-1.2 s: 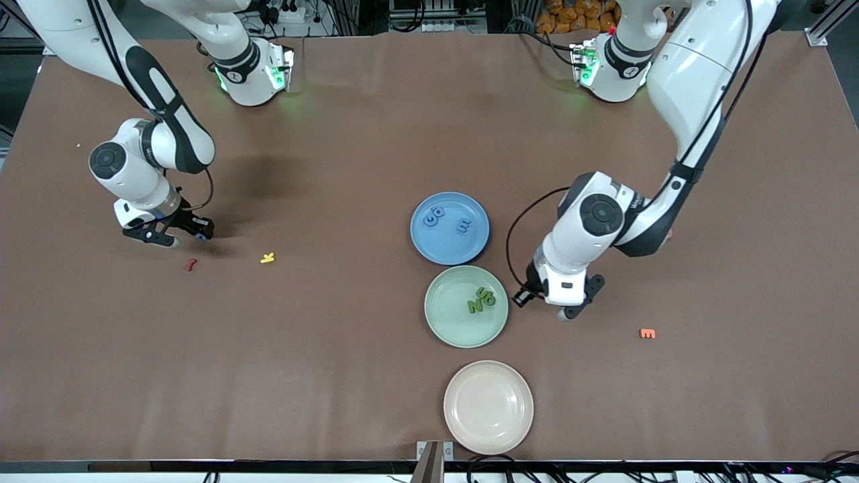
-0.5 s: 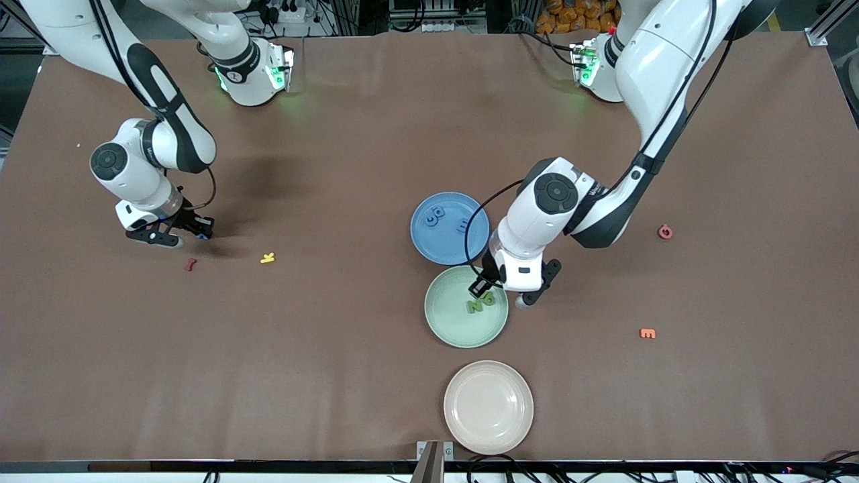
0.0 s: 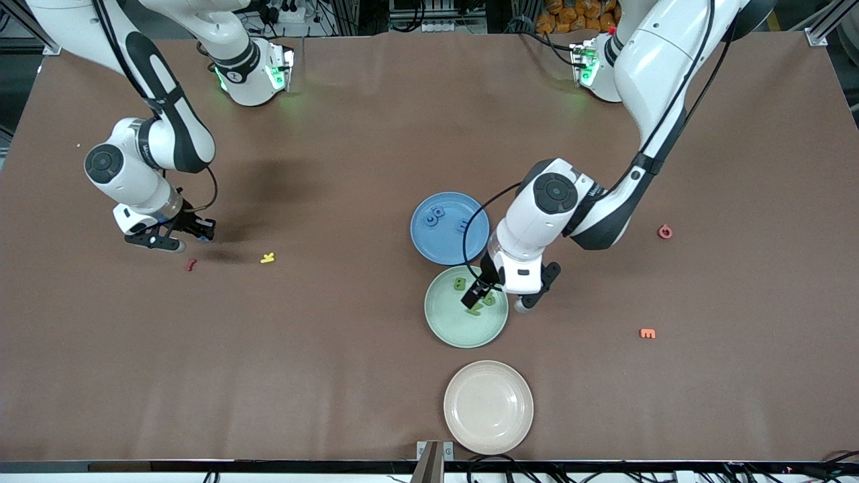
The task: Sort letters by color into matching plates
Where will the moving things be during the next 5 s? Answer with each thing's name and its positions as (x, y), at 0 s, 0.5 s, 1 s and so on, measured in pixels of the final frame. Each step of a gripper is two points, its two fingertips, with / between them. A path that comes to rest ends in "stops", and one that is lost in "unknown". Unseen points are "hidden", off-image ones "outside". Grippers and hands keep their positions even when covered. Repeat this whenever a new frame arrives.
robot's left gripper: (467, 305)/(486, 284) (538, 327)/(566, 304) (566, 320)/(599, 302) (601, 305)/(639, 293) (614, 262)/(656, 256) (654, 238)/(702, 233) (672, 212)/(723, 210) (689, 204)/(743, 204) (710, 198)/(767, 198) stops
robot's right gripper: (200, 235)/(210, 236) (222, 237)/(232, 240) (263, 231)/(273, 235) (319, 219)/(329, 223) (392, 210)/(401, 216) (433, 215)/(441, 221) (432, 215)/(450, 229) (404, 216)/(430, 240) (381, 200)/(410, 224) (320, 173)/(356, 193) (242, 156)/(286, 165)

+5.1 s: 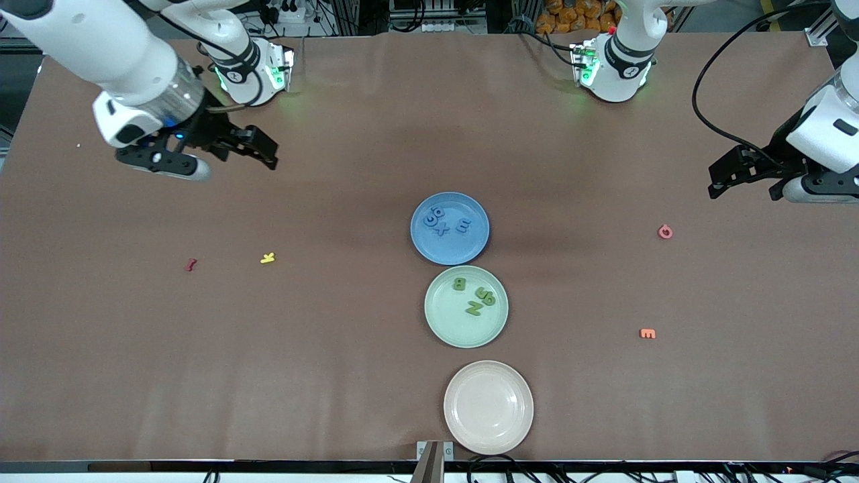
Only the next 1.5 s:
robot's right gripper: (233, 157)/(278, 165) (161, 167)/(210, 168) (117, 168)/(167, 169) (90, 171)/(143, 171)

